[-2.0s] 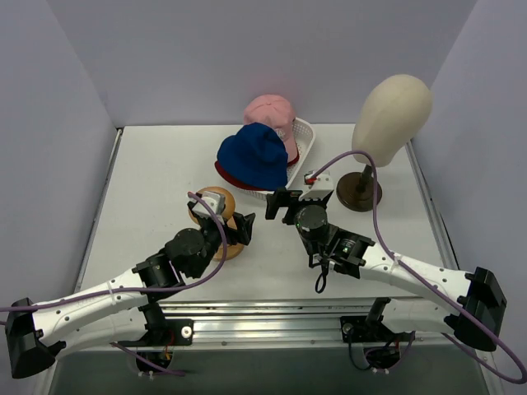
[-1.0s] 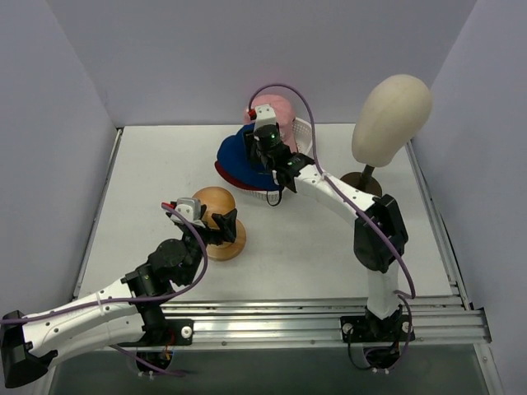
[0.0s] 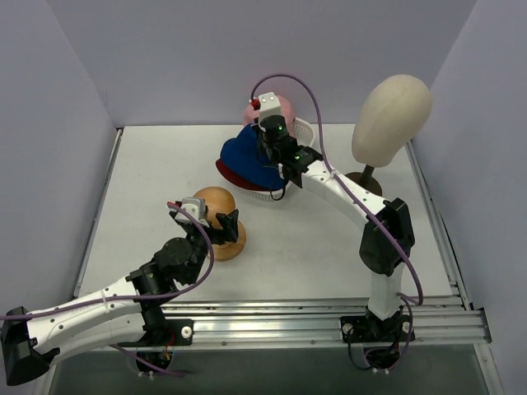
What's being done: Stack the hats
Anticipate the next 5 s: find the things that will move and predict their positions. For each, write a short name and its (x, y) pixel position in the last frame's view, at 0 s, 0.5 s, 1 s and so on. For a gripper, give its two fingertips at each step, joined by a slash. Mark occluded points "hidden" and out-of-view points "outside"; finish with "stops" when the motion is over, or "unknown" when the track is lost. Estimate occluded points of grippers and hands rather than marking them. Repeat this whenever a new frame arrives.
blue bucket hat: (254, 156) (254, 157) (256, 156) (260, 148) (265, 133) (271, 118) (275, 109) (272, 116) (272, 116) (280, 130) (276, 139)
dark red bucket hat: (251, 161) (251, 161) (252, 160) (256, 155) (259, 141) (263, 127) (263, 122) (260, 128) (244, 131) (227, 155) (226, 175)
robot's left gripper: (207, 206)/(237, 209) (207, 206)/(237, 209) (207, 206)/(237, 209) (208, 206)/(238, 210) (208, 206)/(238, 209) (203, 158)/(228, 155) (225, 153)/(244, 154) (244, 149)/(250, 150) (228, 146)/(228, 146) (228, 140)/(228, 140) (219, 160)/(219, 160)
robot's right gripper: (265, 133)/(266, 133) (262, 132)/(270, 129) (258, 144)/(260, 143) (267, 127)/(267, 127) (273, 110)/(273, 110) (281, 92)/(281, 92) (289, 82)/(289, 82) (282, 93)/(282, 93) (290, 91)/(290, 91) (285, 103)/(285, 103) (275, 125)/(283, 124)

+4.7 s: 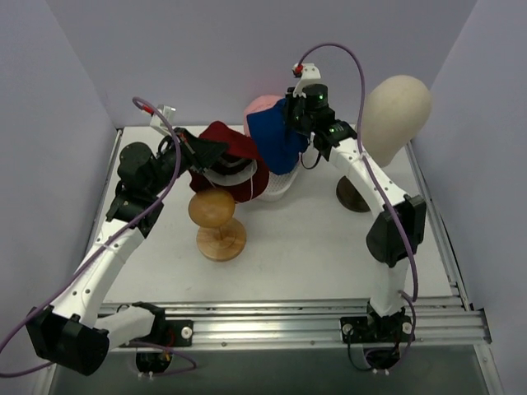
blue bucket hat: (278, 135) (275, 141) (272, 148) stops
dark red bucket hat: (230, 162) (224, 180) (217, 199) (212, 213) (209, 219) (210, 221) (211, 220) (214, 220) stops
robot's left gripper: (227, 142)/(227, 142) (215, 165)/(215, 165) (211, 205)/(211, 205) (204, 234)/(204, 234) (184, 241)/(193, 235) (171, 227)/(186, 215) (181, 227)/(181, 227) (182, 226)/(182, 226) (174, 235)/(184, 224) (157, 239)/(172, 222) (154, 196)/(178, 184)
robot's right gripper: (283, 109)/(283, 109) (272, 126)/(282, 124) (265, 140)/(278, 138) (236, 191)/(248, 186) (245, 197)/(257, 191) (255, 205)/(267, 199) (259, 204)/(271, 199) (260, 204)/(272, 198) (259, 204)/(272, 199) (259, 204)/(272, 199) (268, 175)/(282, 172)

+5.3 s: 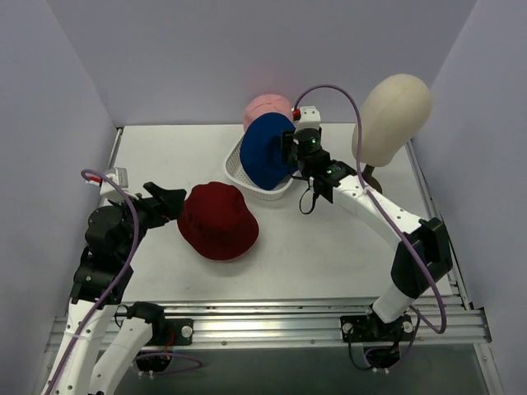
blue bucket hat: (271, 151) (271, 151) (271, 151) (273, 147) (257, 148) (236, 173) (219, 198) (213, 209) (217, 215) stops
robot's left gripper: (160, 197)/(184, 190) (164, 205)/(187, 199) (163, 204)/(186, 197) (163, 202)/(186, 196) (164, 195)/(188, 189) (168, 194)/(191, 189) (150, 200)/(176, 191) (158, 204)/(182, 192) (160, 210)/(173, 195) (166, 207)/(177, 193) (172, 204)/(179, 192)
robot's right gripper: (286, 149)/(300, 148) (288, 156)/(299, 153) (290, 151)/(294, 150) (290, 137)/(290, 137) (278, 122)/(278, 122) (247, 158)/(247, 158) (230, 173)/(230, 173) (217, 186)/(217, 186) (211, 189)/(214, 187) (222, 187)/(232, 179) (258, 188)/(269, 186)

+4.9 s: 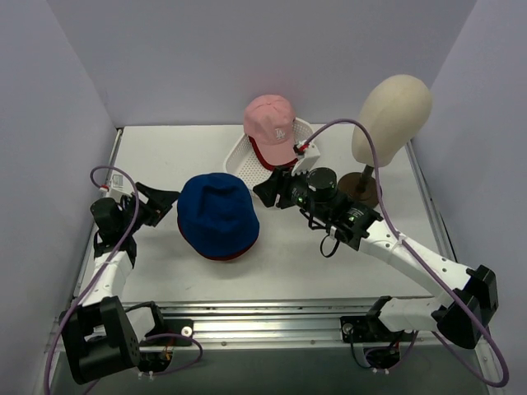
robot's left gripper: (171, 205)/(179, 192) (180, 204)/(185, 196) (183, 201)/(183, 201) (182, 203)/(182, 203) (183, 198)/(183, 198) (189, 196)/(189, 196) (187, 196)/(187, 196) (184, 196)/(184, 196) (182, 199)/(182, 199) stops
robot's right gripper: (257, 187)/(268, 185) (262, 186)/(272, 185) (259, 196)/(268, 197) (250, 199)/(258, 199) (254, 200)/(261, 200) (253, 201)/(259, 201) (254, 212)/(258, 212) (255, 222)/(260, 223) (260, 218)/(265, 219) stops

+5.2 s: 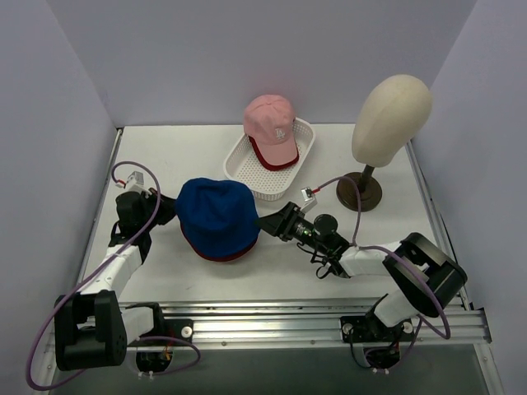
robot's left gripper: (182, 201)/(182, 201) (182, 202)/(182, 202) (181, 204)/(181, 204) (181, 204)/(181, 204) (181, 210)/(181, 210) (173, 211)/(175, 209) (168, 210)/(173, 205) (181, 211)/(186, 207) (177, 216)/(182, 212) (163, 183)/(187, 173) (180, 196)/(206, 190)
robot's right gripper: (255, 222)/(260, 224) (253, 220)/(255, 221) (253, 226)/(253, 226) (251, 233)/(251, 233) (252, 232)/(253, 233) (252, 223)/(258, 224) (266, 220)/(274, 221) (238, 207)/(247, 207) (248, 214)/(258, 214) (268, 174)/(282, 174) (267, 140)/(283, 140)

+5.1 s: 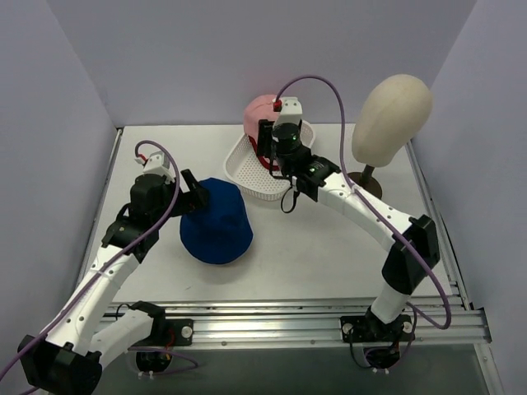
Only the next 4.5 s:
pink baseball cap: (270, 128) (270, 128) (270, 128) (270, 128) (270, 128) (270, 128) (271, 128) (278, 106) (292, 85) (348, 79)
robot's left gripper: (182, 198)/(207, 191) (171, 194)/(198, 187) (189, 187)/(213, 187) (225, 200)/(251, 209) (225, 200)/(252, 217) (213, 197)/(241, 212) (210, 198)/(239, 210) (204, 197)/(234, 208) (195, 197)/(226, 205) (190, 198)/(222, 205)
robot's right gripper: (263, 137)/(278, 137) (267, 131)/(281, 129) (267, 125)/(278, 123) (270, 123)/(280, 121) (273, 119)/(282, 117) (271, 123)/(278, 121) (275, 121)/(275, 121) (285, 96)/(285, 96) (292, 79)/(292, 79) (370, 59)/(370, 59)

